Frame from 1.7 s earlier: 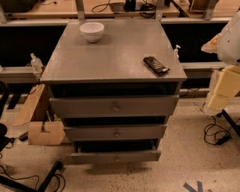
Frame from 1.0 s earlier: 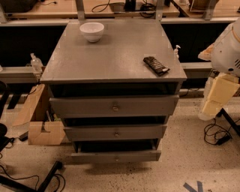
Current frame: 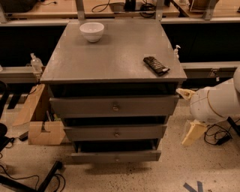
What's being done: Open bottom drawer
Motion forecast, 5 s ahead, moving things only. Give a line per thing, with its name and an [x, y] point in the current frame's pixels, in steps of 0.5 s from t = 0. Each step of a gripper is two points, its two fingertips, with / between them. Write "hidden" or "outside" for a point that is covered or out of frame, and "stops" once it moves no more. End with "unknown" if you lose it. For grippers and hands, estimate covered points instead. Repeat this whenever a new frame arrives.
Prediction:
white gripper with yellow fingers: [177, 90]/[183, 144] [171, 93]/[178, 145] [166, 100]/[172, 151] [160, 113]/[165, 163] [156, 127]/[160, 173] [152, 136]/[156, 179] [152, 141]/[155, 182] [153, 144]/[155, 184] [148, 145]/[150, 183] [141, 145]/[144, 181] [137, 144]/[142, 177]

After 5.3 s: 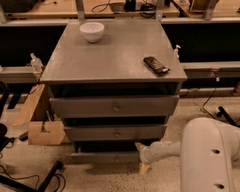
grey drawer with round knob: [116, 149] [116, 149] [116, 149] [116, 150] [116, 151] [116, 153] [116, 153] [116, 154] stops
white gripper with yellow fingers: [136, 143]/[141, 174] [137, 144]/[142, 174] [138, 146]/[143, 173] [139, 149]/[143, 171] [140, 153]/[141, 166] [140, 156]/[141, 163] [140, 156]/[141, 164] [140, 158]/[141, 165] [140, 160]/[141, 166] stops

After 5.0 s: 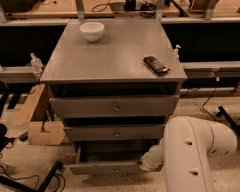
white gripper with yellow fingers: [139, 160]/[140, 167] [139, 161]/[141, 169] [140, 161]/[141, 170] [140, 162]/[141, 171] [140, 162]/[141, 172] [140, 162]/[141, 172] [140, 162]/[141, 172] [140, 162]/[142, 175] [141, 162]/[144, 184] [141, 158]/[146, 188] [141, 159]/[145, 187]

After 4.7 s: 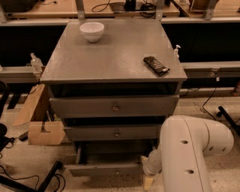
white gripper with yellow fingers: [141, 157]/[146, 189] [141, 161]/[144, 185] [141, 165]/[141, 181] [141, 165]/[141, 181] [141, 165]/[141, 181] [141, 165]/[141, 181] [141, 165]/[141, 181] [141, 165]/[141, 181] [141, 165]/[141, 181] [141, 164]/[144, 189] [141, 164]/[147, 190]

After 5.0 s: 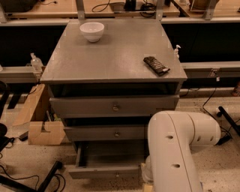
grey drawer with round knob: [116, 159] [116, 159] [116, 159] [116, 159] [116, 160] [116, 161] [116, 162] [117, 164] [117, 167] stops
white gripper with yellow fingers: [141, 164]/[147, 190] [142, 160]/[147, 190] [141, 161]/[146, 189] [141, 163]/[144, 185] [140, 166]/[142, 182] [140, 169]/[141, 181] [140, 170]/[141, 182] [141, 173]/[141, 184] [141, 177]/[141, 187] [141, 179]/[141, 189] [141, 179]/[141, 189]

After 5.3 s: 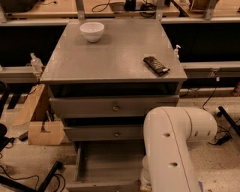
white gripper with yellow fingers: [141, 179]/[141, 189] [141, 179]/[141, 189] [141, 179]/[141, 189] [141, 179]/[142, 190] [142, 175]/[144, 190] [143, 173]/[146, 190] [145, 175]/[147, 189] [145, 174]/[147, 181] [144, 171]/[145, 177] [142, 168]/[143, 173] [141, 165]/[143, 171]

